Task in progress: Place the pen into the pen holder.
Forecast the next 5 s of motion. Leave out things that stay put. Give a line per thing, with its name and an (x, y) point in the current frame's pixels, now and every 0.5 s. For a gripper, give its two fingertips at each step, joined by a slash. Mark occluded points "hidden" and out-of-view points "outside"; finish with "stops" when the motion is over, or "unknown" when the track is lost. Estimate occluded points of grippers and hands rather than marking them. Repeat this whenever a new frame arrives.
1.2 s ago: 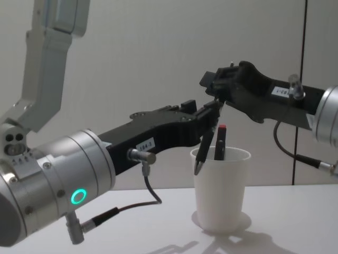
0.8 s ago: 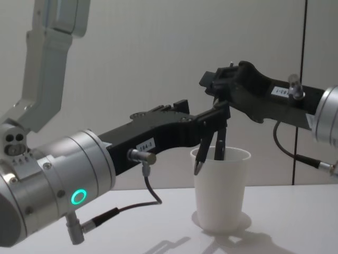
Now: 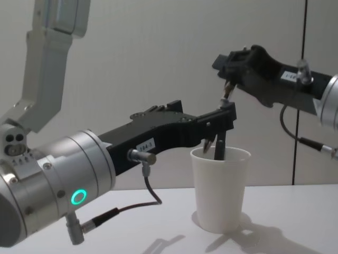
black retractable pen: (224, 101) (240, 85) (249, 78) (244, 85) (240, 92) (232, 101) (227, 146) (226, 180) stops
right gripper: (217, 62)/(222, 63) (232, 47)/(238, 48) (241, 41)/(247, 42) (234, 49)/(240, 50) (227, 57)/(232, 58) (215, 68)/(221, 68) (212, 75)/(220, 75) (209, 80)/(222, 79) (202, 83)/(227, 79) (199, 85)/(231, 79) (199, 85)/(231, 79)

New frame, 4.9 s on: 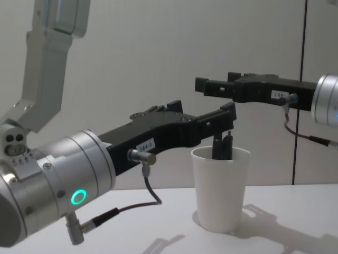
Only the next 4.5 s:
left gripper: (178, 110)/(232, 113) (178, 110)/(232, 113) (167, 112)/(219, 119) (155, 115)/(206, 125) (131, 116)/(181, 131) (119, 114)/(168, 131) stops
right gripper: (199, 85)/(231, 79) (199, 85)/(231, 79) (208, 93)/(242, 87) (218, 101)/(253, 94) (237, 114)/(276, 107) (266, 129)/(310, 122) (290, 139)/(337, 132) stops

